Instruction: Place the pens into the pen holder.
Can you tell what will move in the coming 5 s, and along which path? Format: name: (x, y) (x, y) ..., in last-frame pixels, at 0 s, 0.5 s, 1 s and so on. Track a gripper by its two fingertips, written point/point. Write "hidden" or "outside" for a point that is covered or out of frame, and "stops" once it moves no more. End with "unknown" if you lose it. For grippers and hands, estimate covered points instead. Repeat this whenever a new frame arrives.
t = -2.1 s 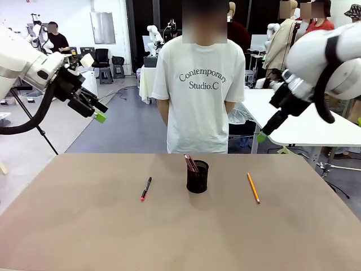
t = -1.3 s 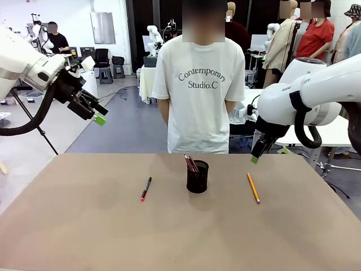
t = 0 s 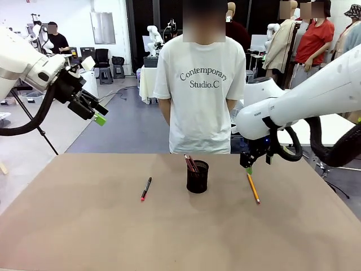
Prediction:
yellow pencil: (254, 188) (254, 188) (254, 188) (254, 188) (254, 188) (254, 188) (254, 188) (254, 188) (252, 188) (244, 188) (233, 188)
robot's right gripper: (268, 164)/(249, 173) (268, 175)/(246, 179) (271, 180)/(247, 179) (271, 180)/(247, 179) (267, 187)/(244, 184) (264, 188)/(242, 184) (263, 185)/(241, 182) (256, 182)/(243, 180) (251, 183)/(248, 183) (250, 182)/(250, 182) (250, 179)/(249, 179)

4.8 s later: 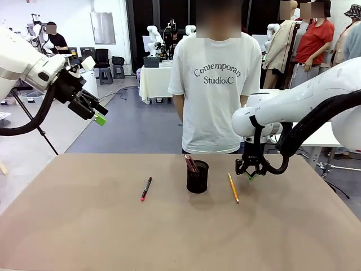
yellow pencil: (234, 188) (233, 188) (233, 188) (233, 188) (233, 188) (233, 188) (234, 188) (239, 186) (247, 173) (244, 154) (242, 135)
robot's right gripper: (250, 181)/(250, 181) (251, 175)/(244, 174) (248, 172)/(231, 171) (241, 179)/(220, 179) (241, 181)/(220, 181) (240, 182)/(225, 182) (235, 181)/(230, 181) (235, 181)/(233, 181) (244, 166)/(242, 166) (235, 134)/(234, 133) (237, 112)/(237, 111)

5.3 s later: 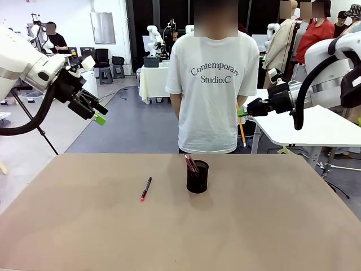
yellow pencil: (241, 124) (234, 120) (226, 116) (218, 123) (209, 132) (200, 142) (199, 148) (199, 156) (196, 165) stops
robot's right gripper: (238, 114)/(238, 113) (237, 114)/(236, 114) (226, 104)/(226, 103) (209, 111)/(209, 111) (197, 126)/(197, 127) (195, 134)/(195, 135) (196, 138)/(195, 139) (198, 140)/(197, 142) (201, 135)/(200, 142) (212, 131)/(215, 139) (226, 118)/(230, 125)

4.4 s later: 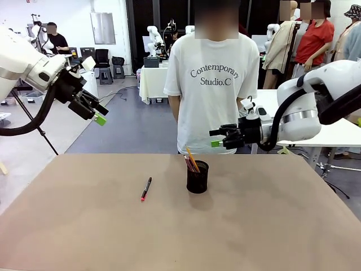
robot's left gripper: (104, 123)/(107, 113) (104, 123)/(107, 113) (104, 123)/(107, 113) (104, 123)/(107, 113) (104, 123)/(107, 113) (104, 123)/(107, 113) (104, 123)/(107, 113) (106, 126)/(107, 116) (123, 132)/(111, 124) (143, 147)/(126, 140) (147, 152)/(129, 144)
robot's right gripper: (209, 133)/(211, 142) (223, 122)/(226, 128) (241, 112)/(244, 119) (254, 112)/(258, 119) (259, 113)/(262, 119) stops

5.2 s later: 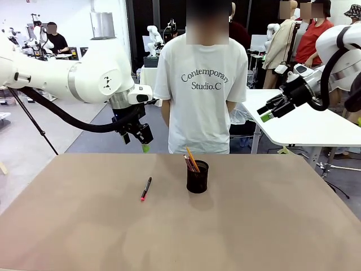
black and red marker pen: (146, 189) (146, 189) (146, 189) (146, 189) (146, 189) (146, 189) (146, 189) (146, 186) (151, 167) (164, 142) (170, 124)
robot's left gripper: (146, 150)/(129, 142) (150, 155)/(132, 147) (160, 167)/(141, 161) (164, 176)/(146, 171) (160, 181)/(142, 176) (159, 182)/(142, 178) (154, 183)/(146, 181) (150, 183)/(147, 183) (155, 163)/(153, 163) (170, 134)/(169, 135) (175, 113)/(174, 113)

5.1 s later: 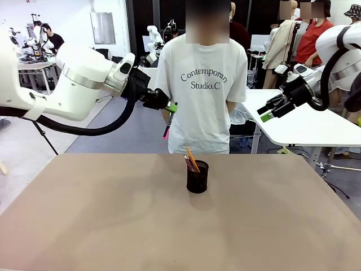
black and red marker pen: (170, 120) (171, 119) (182, 109) (201, 114) (208, 133) (210, 140) (207, 147) (204, 155) (202, 163) (200, 172) (200, 172)
robot's left gripper: (176, 108)/(174, 109) (176, 107)/(175, 106) (183, 99)/(182, 98) (205, 107)/(204, 105) (213, 128)/(212, 127) (214, 128)/(212, 127) (207, 134)/(206, 133) (208, 140)/(206, 137) (209, 141)/(202, 132) (208, 142)/(199, 130) (208, 142)/(200, 130)

